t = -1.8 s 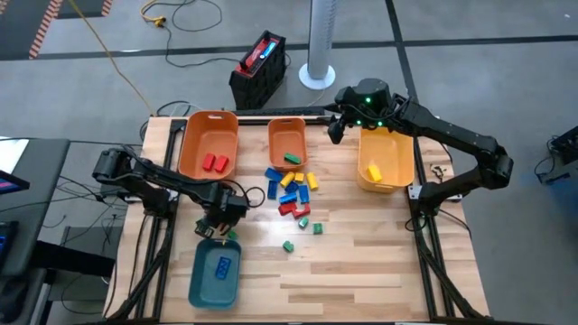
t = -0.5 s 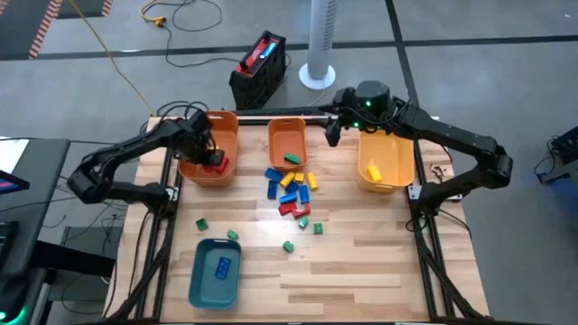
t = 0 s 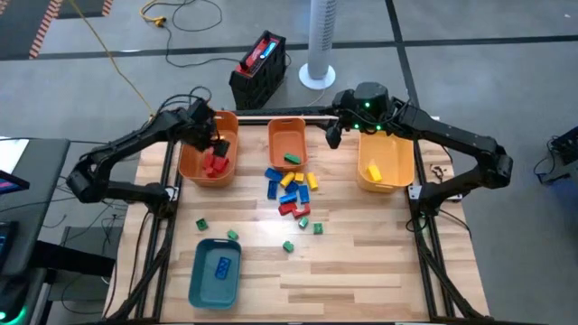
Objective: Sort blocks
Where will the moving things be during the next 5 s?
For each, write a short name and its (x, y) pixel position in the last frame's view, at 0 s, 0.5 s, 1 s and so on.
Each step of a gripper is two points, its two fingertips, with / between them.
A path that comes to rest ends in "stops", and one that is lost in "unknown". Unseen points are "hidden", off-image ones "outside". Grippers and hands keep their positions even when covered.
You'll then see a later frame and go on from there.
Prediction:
blue block: (272, 190) (272, 190) (272, 190) (272, 190) (272, 191) (272, 189) (259, 187) (238, 228) (221, 269) (224, 264) (226, 261)
robot's left gripper: (213, 148)/(225, 153) (260, 168)/(269, 175) (268, 181)/(278, 187) (269, 184)/(281, 191) (264, 192)/(276, 198) (264, 191)/(269, 195) (259, 186)/(262, 189) (207, 253)/(209, 259) (215, 262)/(219, 266) (215, 261)/(225, 270) (223, 215)/(230, 220)
robot's right gripper: (313, 122)/(319, 111) (314, 118)/(321, 108) (314, 118)/(321, 108) (314, 118)/(321, 108) (314, 118)/(321, 108) (314, 118)/(321, 108) (314, 119)/(321, 109) (314, 116)/(321, 105) (314, 115)/(321, 105) (313, 119)/(319, 109) (307, 181)/(305, 168)

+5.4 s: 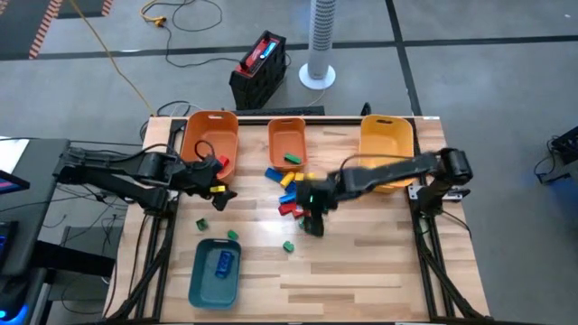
robot's left gripper: (229, 186)/(237, 195) (236, 184)/(243, 193) (233, 184)/(241, 194) (230, 184)/(238, 195) (226, 183)/(234, 193) (227, 174)/(236, 183) (237, 169)/(247, 175) (245, 176)/(254, 183) (249, 184)/(256, 193) (245, 197)/(252, 206) (244, 198)/(251, 207)
robot's right gripper: (301, 222)/(303, 210) (314, 241)/(316, 228) (318, 237)/(317, 220) (317, 240)/(317, 224) (318, 230)/(318, 224) (294, 165)/(296, 160) (290, 153)/(292, 148) (290, 153)/(293, 143) (285, 154)/(288, 141) (280, 206)/(279, 193) (287, 210)/(287, 199)

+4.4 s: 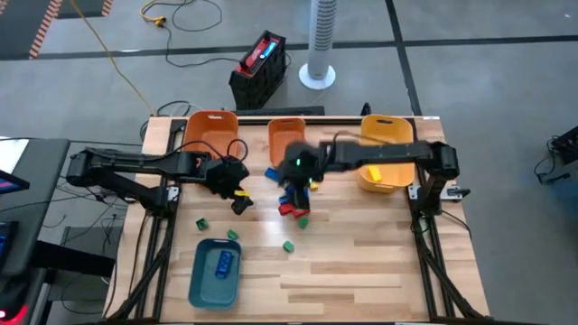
blue block: (288, 199) hidden hidden (288, 199) (290, 200) hidden (266, 180) (256, 191) (256, 192) (235, 211) (214, 247)
robot's left gripper: (246, 194)/(253, 204) (245, 198)/(252, 207) (242, 199)/(249, 208) (241, 199)/(249, 208) (240, 200)/(248, 209) (239, 198)/(246, 207) (233, 188)/(240, 197) (246, 186)/(247, 203) (255, 190)/(255, 198) (238, 206)/(237, 211) (196, 262)/(197, 267)
robot's right gripper: (279, 198)/(279, 184) (285, 208)/(285, 197) (287, 210)/(286, 199) (286, 204)/(285, 194) (294, 208)/(293, 198) (290, 199)/(289, 195) (271, 183)/(270, 179) (261, 195)/(260, 190) (260, 198)/(258, 192) (272, 196)/(270, 180) (270, 177)/(272, 161)

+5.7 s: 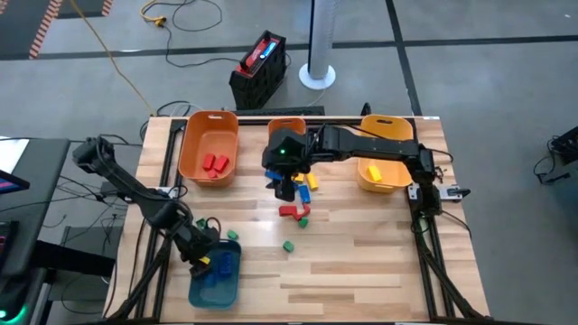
green block: (201, 224) hidden hidden hidden hidden hidden hidden hidden (218, 218) hidden hidden
robot's left gripper: (201, 267)/(206, 278) (194, 223)/(194, 236) (202, 215)/(194, 226) (207, 220)/(198, 234) (201, 226)/(198, 241) (194, 225)/(200, 238) (201, 223)/(208, 235) (211, 214)/(218, 226) (229, 205)/(234, 217) (216, 213)/(217, 226) (216, 216)/(216, 226)
robot's right gripper: (267, 187)/(268, 170) (266, 187)/(267, 169) (265, 190)/(267, 173) (262, 192)/(264, 175) (262, 199)/(264, 182) stops

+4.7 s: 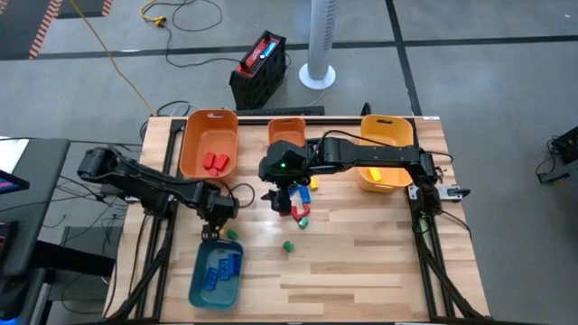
green block: hidden hidden hidden (247, 155) (255, 149) (256, 148) (257, 149) hidden hidden hidden hidden
robot's left gripper: (216, 214)/(216, 228) (218, 218)/(219, 224) (237, 185)/(239, 191) (247, 152)/(251, 160) (252, 147)/(256, 155) (256, 146)/(260, 154) (257, 147)/(261, 155) (257, 147)/(264, 161) (249, 148)/(260, 162) (251, 155)/(262, 167) (250, 155)/(261, 167)
robot's right gripper: (262, 199)/(264, 181) (262, 197)/(264, 180) (266, 182)/(270, 166) (253, 164)/(262, 153) (253, 158)/(262, 148) (251, 152)/(261, 143) (253, 152)/(259, 147) (256, 152)/(259, 148) (284, 147)/(287, 144) (292, 153)/(295, 150) (288, 160)/(293, 154)

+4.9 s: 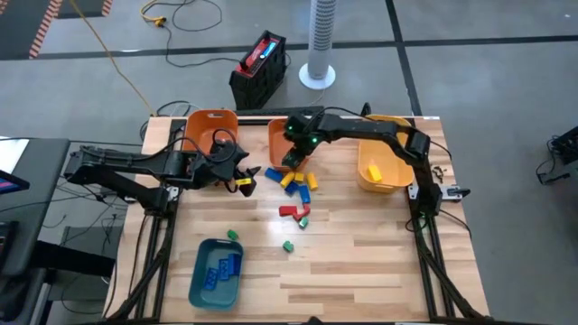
robot's left gripper: (250, 154)/(261, 167) (249, 160)/(260, 172) (248, 160)/(258, 172) (250, 164)/(259, 176) (251, 166)/(259, 178) (248, 167)/(257, 179) stops
robot's right gripper: (291, 159)/(295, 155) (289, 154)/(296, 144) (289, 194)/(288, 178) (304, 227)/(303, 213) (308, 222)/(305, 209) (308, 219)/(304, 209) (300, 230)/(296, 219) (308, 229)/(304, 220) (309, 230)/(306, 221) (316, 238)/(310, 223) (316, 239)/(310, 225)

